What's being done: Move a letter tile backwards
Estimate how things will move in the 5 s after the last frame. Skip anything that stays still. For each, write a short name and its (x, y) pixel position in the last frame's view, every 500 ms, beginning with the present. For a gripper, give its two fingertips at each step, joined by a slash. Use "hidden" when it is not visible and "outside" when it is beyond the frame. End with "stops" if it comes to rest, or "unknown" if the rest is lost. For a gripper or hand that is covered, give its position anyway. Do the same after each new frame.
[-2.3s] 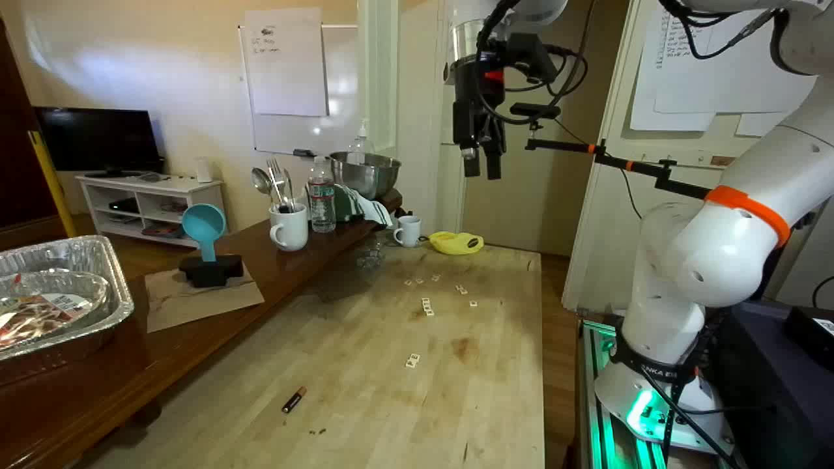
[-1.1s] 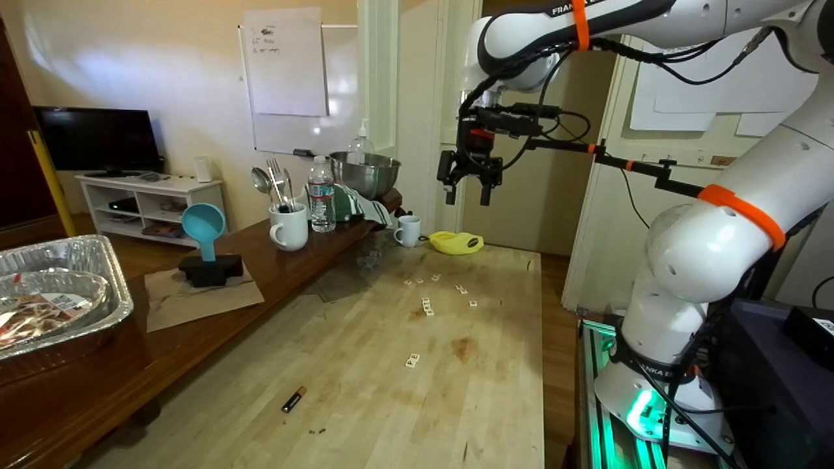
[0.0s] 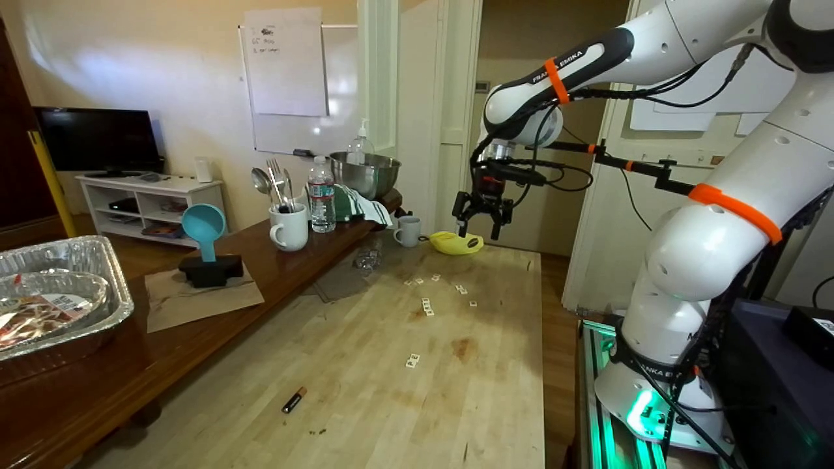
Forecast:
gripper: (493, 240)/(464, 238) (498, 254)/(469, 255) (490, 268)/(466, 270) (486, 271)/(463, 274) (483, 271)/(463, 273) (474, 278)/(465, 280) (469, 285)/(468, 285) (465, 288)/(465, 288) (462, 290)/(462, 290) (455, 291)/(455, 292) (448, 292)/(448, 292)

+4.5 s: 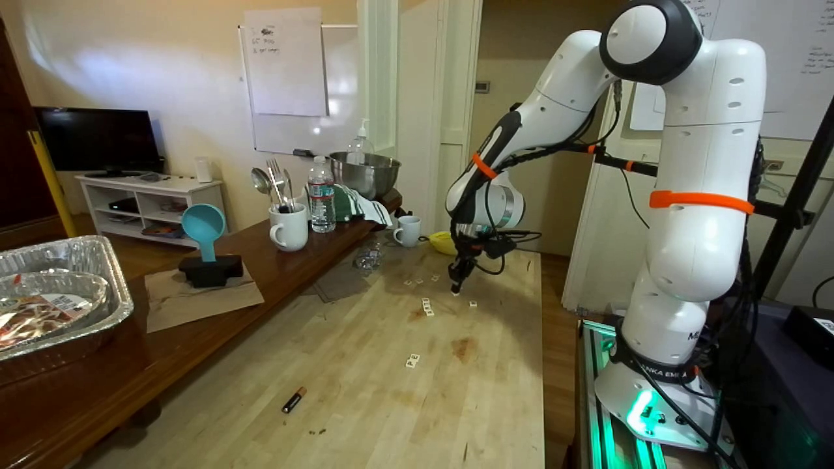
white letter tile: (455, 293) (451, 293) (447, 293) (447, 293) (447, 293) (446, 293) (441, 294) (437, 295) stops
gripper: (455, 292)/(455, 292) (448, 292)/(448, 292) (447, 291)/(447, 291) (446, 289)/(446, 290) (446, 289)/(446, 289) (446, 288)/(446, 288) (446, 289)/(445, 289) (437, 291)/(436, 291) stops

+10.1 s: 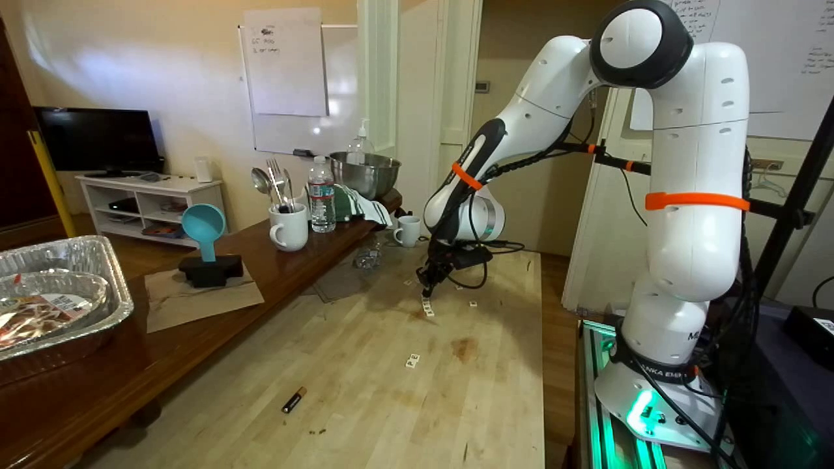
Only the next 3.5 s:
gripper: (426, 296)/(426, 296) (424, 293)/(424, 293) (424, 290)/(418, 293) (433, 286)/(420, 296) (433, 283)/(426, 298) (431, 280)/(431, 296) (430, 276)/(432, 294) (428, 271)/(431, 289)

